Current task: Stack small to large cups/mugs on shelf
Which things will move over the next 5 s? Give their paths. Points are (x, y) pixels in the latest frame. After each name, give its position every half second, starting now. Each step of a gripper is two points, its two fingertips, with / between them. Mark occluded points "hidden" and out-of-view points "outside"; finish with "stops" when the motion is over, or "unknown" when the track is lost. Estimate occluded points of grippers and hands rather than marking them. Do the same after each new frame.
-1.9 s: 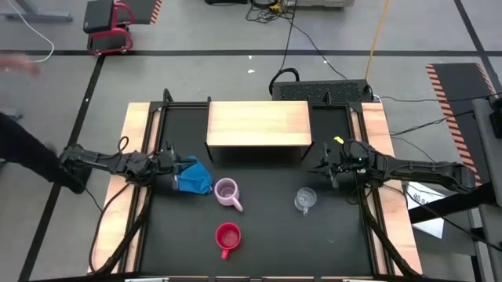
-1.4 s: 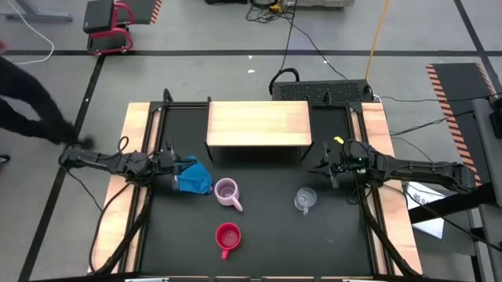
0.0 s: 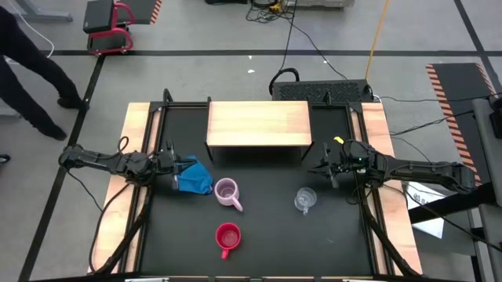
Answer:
left gripper: (197, 162)/(197, 160) (196, 160)/(196, 158) (195, 159)/(195, 157) (195, 157)/(195, 155) (191, 152)/(191, 150) (198, 150)/(197, 148) (206, 155)/(205, 152) (212, 163)/(212, 160) (213, 178)/(214, 174) (212, 185)/(218, 176) (216, 188)/(223, 177)

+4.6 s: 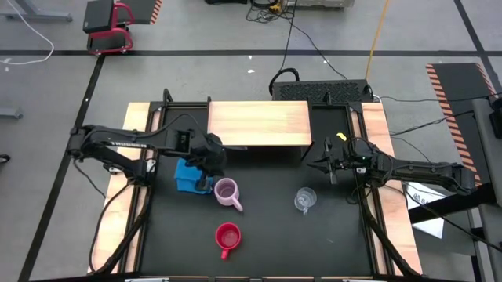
left gripper: (212, 186)/(219, 175) (217, 188)/(224, 178) (219, 189)/(224, 178) (218, 188)/(223, 177) (219, 187)/(224, 175) (222, 188)/(225, 176) (224, 190)/(226, 177) (224, 190)/(226, 178) (224, 188)/(225, 179) (224, 184)/(224, 179) (222, 175)/(222, 172)

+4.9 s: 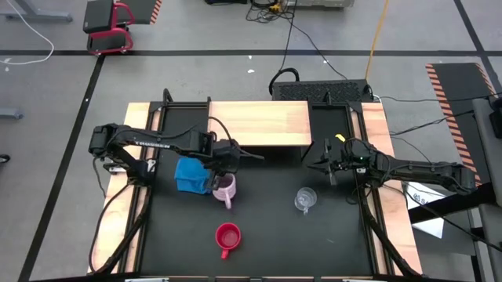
lilac ribbed mug: (224, 187) (223, 172) (213, 164) (216, 144) (219, 120) (220, 109) (221, 110) (222, 116) (223, 119) stops
left gripper: (222, 179)/(222, 175) (221, 160)/(222, 157) (211, 151)/(212, 148) (212, 131)/(213, 128) (215, 106)/(216, 103) (218, 96)/(218, 93) (219, 99)/(220, 96) (220, 106)/(221, 103) (221, 108)/(222, 105) stops

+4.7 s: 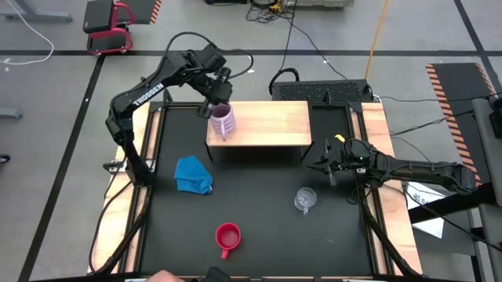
left gripper: (220, 109)/(221, 106) (221, 112)/(223, 108) (222, 114)/(224, 110) (221, 115)/(225, 104) (218, 108)/(222, 96) (202, 122)/(204, 112) (190, 132)/(190, 128) (201, 154)/(201, 152) (196, 163)/(196, 160) (199, 176)/(199, 174) (203, 191)/(204, 189)

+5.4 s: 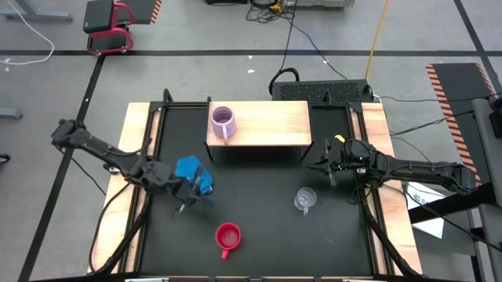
left gripper: (207, 203)/(208, 201) (221, 213)/(222, 211) (213, 220)/(214, 218) (213, 225)/(221, 220) (216, 233)/(228, 223) (218, 234)/(231, 222) (218, 233)/(231, 221) (219, 235)/(231, 222) (223, 236)/(234, 222) stops

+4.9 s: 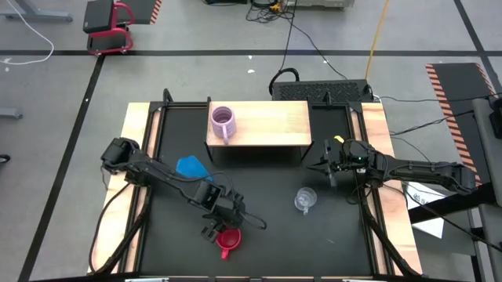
red mug: (227, 237) (227, 237) (224, 236) (228, 229) (227, 216) (219, 203) (217, 197) (221, 193) (231, 177) (242, 143) (249, 108)
left gripper: (224, 236)/(234, 222) (224, 235)/(232, 224) (228, 230)/(230, 227) (231, 222)/(234, 219) (229, 205)/(231, 201) (220, 191)/(221, 188) (216, 185)/(217, 182) (217, 181)/(219, 178) (222, 166)/(223, 163) (231, 132)/(231, 128) (239, 97)/(239, 93)

